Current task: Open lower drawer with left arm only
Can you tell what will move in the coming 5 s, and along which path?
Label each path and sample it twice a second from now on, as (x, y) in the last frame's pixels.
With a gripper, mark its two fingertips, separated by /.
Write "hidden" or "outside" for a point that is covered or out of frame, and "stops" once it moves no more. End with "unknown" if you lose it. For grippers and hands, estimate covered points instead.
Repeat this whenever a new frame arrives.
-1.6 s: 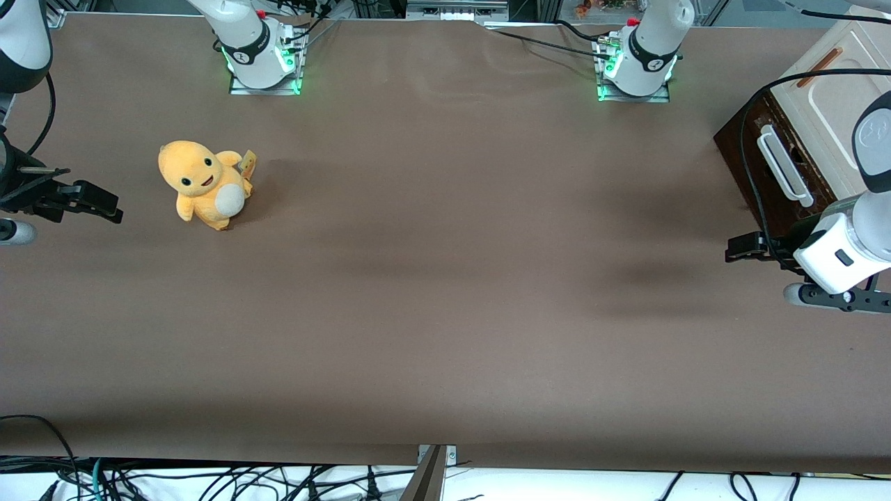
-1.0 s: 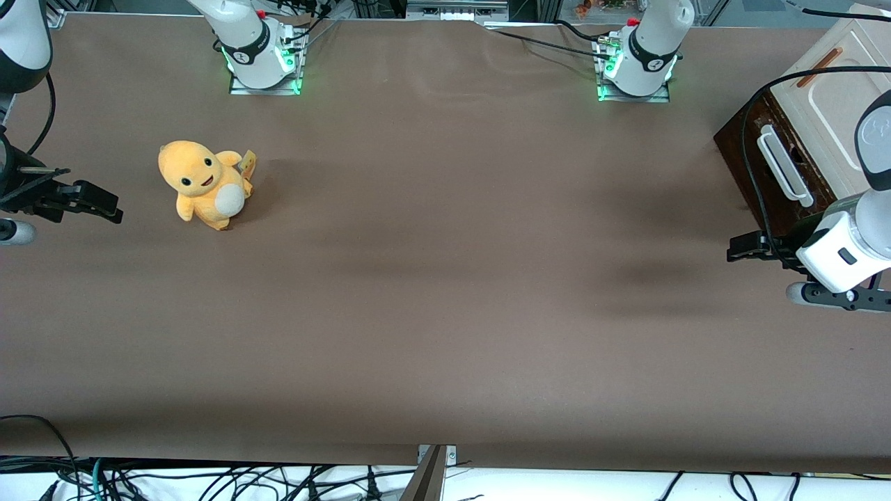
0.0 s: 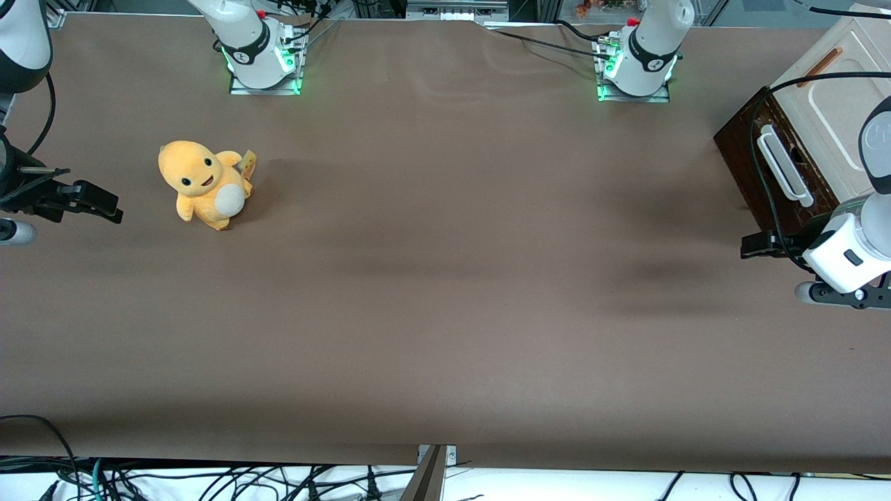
gripper: (744, 253)/(797, 257) (744, 244)/(797, 245) (732, 230)/(789, 224) (724, 227)/(779, 214) (719, 220)/(768, 204) (718, 213)/(761, 195) (716, 203)/(752, 185) (729, 196)/(762, 175) (735, 189)/(765, 169) (748, 184)/(776, 163) (753, 184)/(780, 164)

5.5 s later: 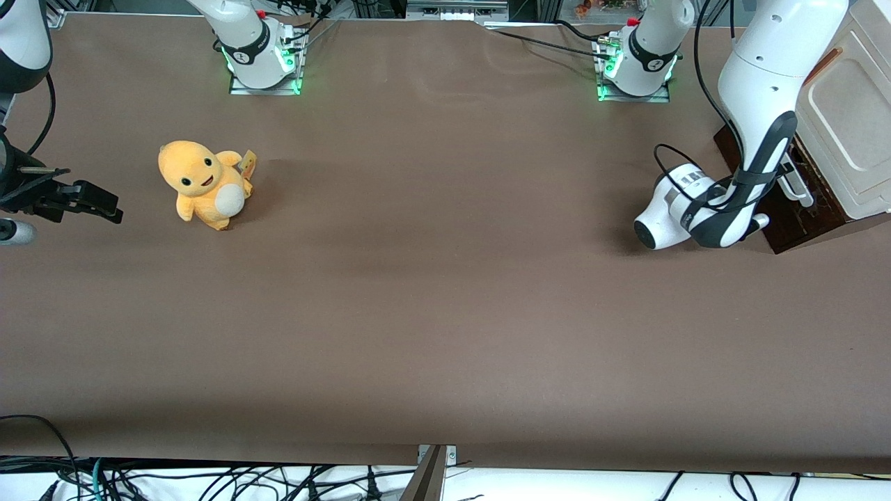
gripper: (764, 185)/(791, 165) (766, 184)/(793, 164) (768, 182)/(793, 164) (769, 181)/(794, 164) (773, 179)/(795, 165) stops

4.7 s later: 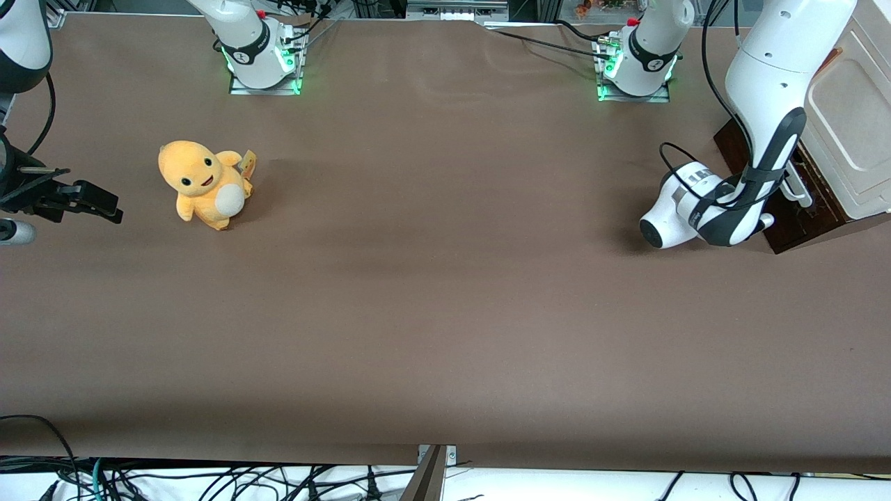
dark wooden lower drawer with white handle: (806, 161) (801, 163) (797, 164) (792, 165) (788, 165) (784, 165) (781, 166) (778, 167) stops
gripper: (781, 175)/(787, 171) (774, 176)/(780, 172) (769, 176)/(774, 173) (759, 178)/(765, 174) (755, 179)/(761, 175) (753, 179)/(759, 175) (751, 180)/(757, 176) (747, 181)/(753, 177) (738, 180)/(747, 174) (725, 183)/(749, 168) (713, 192)/(739, 176)

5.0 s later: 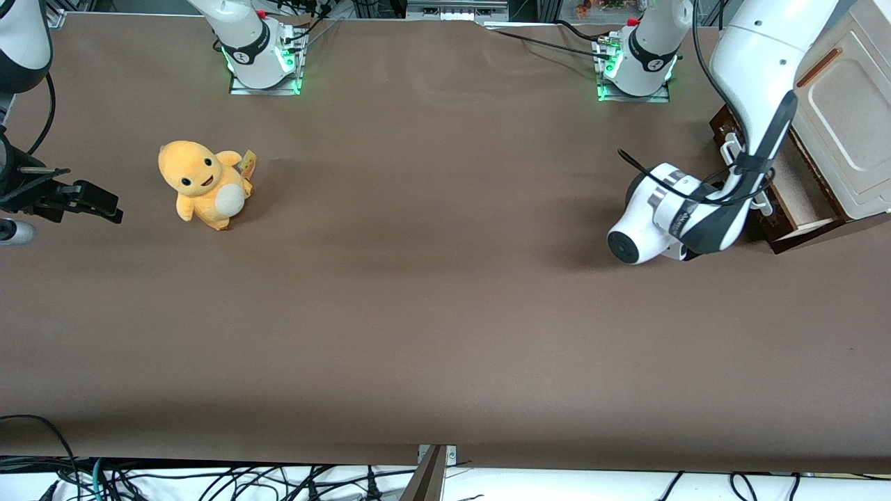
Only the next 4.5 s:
gripper: (712, 193)/(739, 177) (694, 212)/(734, 193) (693, 223)/(741, 205) (710, 227)/(766, 217) (722, 235)/(778, 232) (723, 238)/(776, 239) (729, 246)/(782, 250) (745, 252)/(799, 255) (747, 257)/(800, 263) (761, 255)/(815, 259)

